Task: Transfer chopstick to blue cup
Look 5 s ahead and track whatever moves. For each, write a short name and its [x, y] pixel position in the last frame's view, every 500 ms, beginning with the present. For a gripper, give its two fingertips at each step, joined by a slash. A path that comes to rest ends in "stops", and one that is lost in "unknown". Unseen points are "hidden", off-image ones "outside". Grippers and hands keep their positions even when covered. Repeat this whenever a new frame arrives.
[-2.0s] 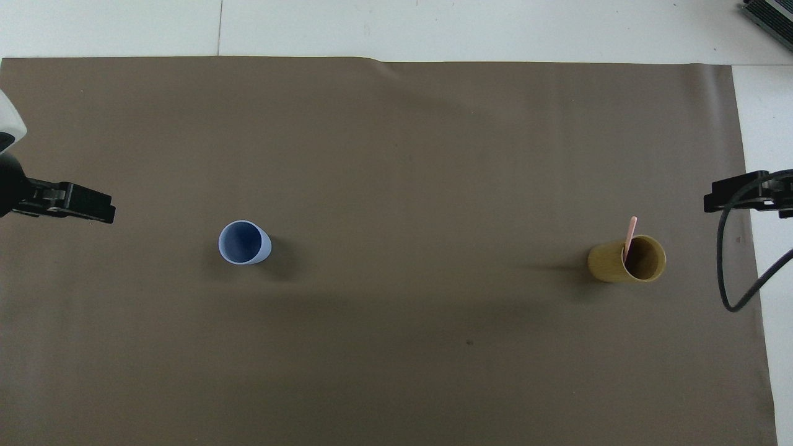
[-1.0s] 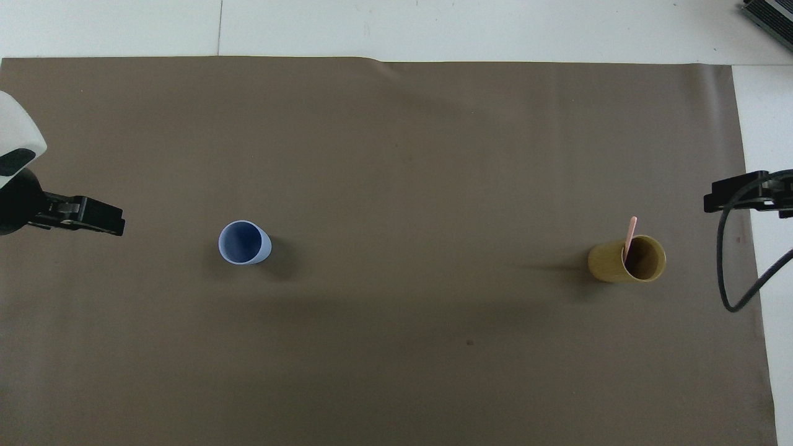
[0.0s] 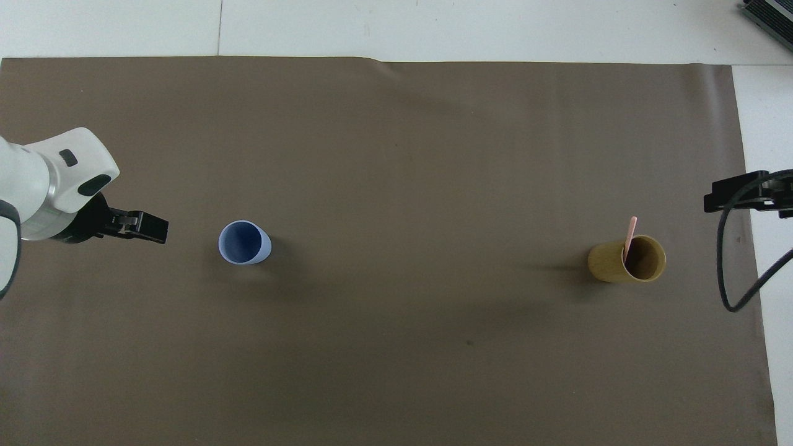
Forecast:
blue cup: [245, 243] [245, 243] [245, 243] [245, 243] [249, 243] [310, 242] [371, 257] [394, 261] stops
robot's left gripper: [160, 234]/[102, 229] [203, 239]/[151, 238] [232, 237]/[184, 239] [245, 243]/[208, 244] [230, 241]/[228, 241] [297, 240]/[295, 240] [366, 256]/[364, 256] [375, 259]/[372, 258] [365, 229]/[329, 232] [254, 203]/[200, 202] [161, 209]/[105, 204]

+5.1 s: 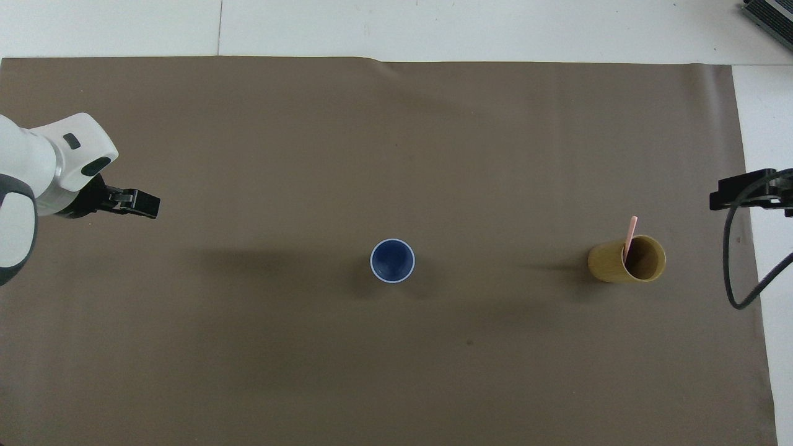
pink chopstick: [628, 244] [628, 244] [628, 244] hidden hidden hidden [696, 228] [599, 223] [506, 231] [437, 243] [412, 249]
robot's left gripper: [149, 209]/[93, 204] [109, 214]/[44, 205] [82, 219]/[10, 209] [67, 218]/outside [78, 222]/[6, 215] [78, 225]/[7, 218] [75, 227]/[4, 220] stops
robot's right gripper: [788, 206]/[717, 200] [762, 195]/[691, 194] [683, 185]/[624, 193] [638, 204]/[613, 208] [645, 219]/[623, 223] [652, 215]/[646, 216] [742, 207]/[735, 207] [658, 199]/[652, 197] [540, 219]/[535, 216] [454, 233]/[448, 230] [437, 239]/[432, 237]

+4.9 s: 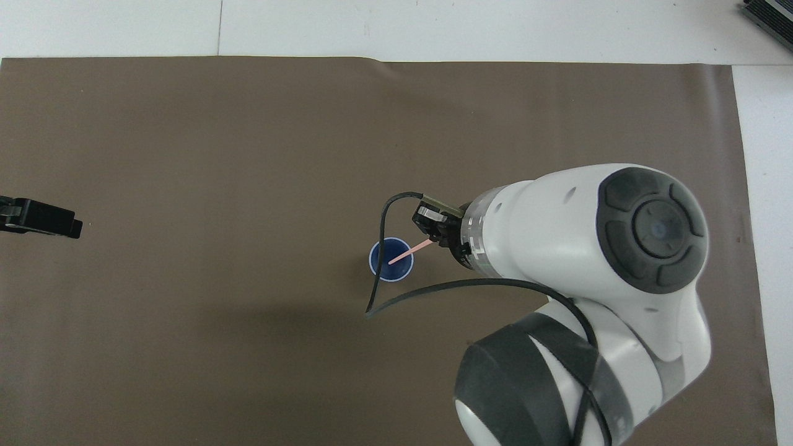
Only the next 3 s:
robot's right gripper: [443, 238]/[438, 235] [421, 243]/[416, 241] [425, 250]/[412, 245] [459, 243]/[421, 228] [618, 237]/[557, 223] [755, 219]/[683, 211] [779, 208]/[704, 199]

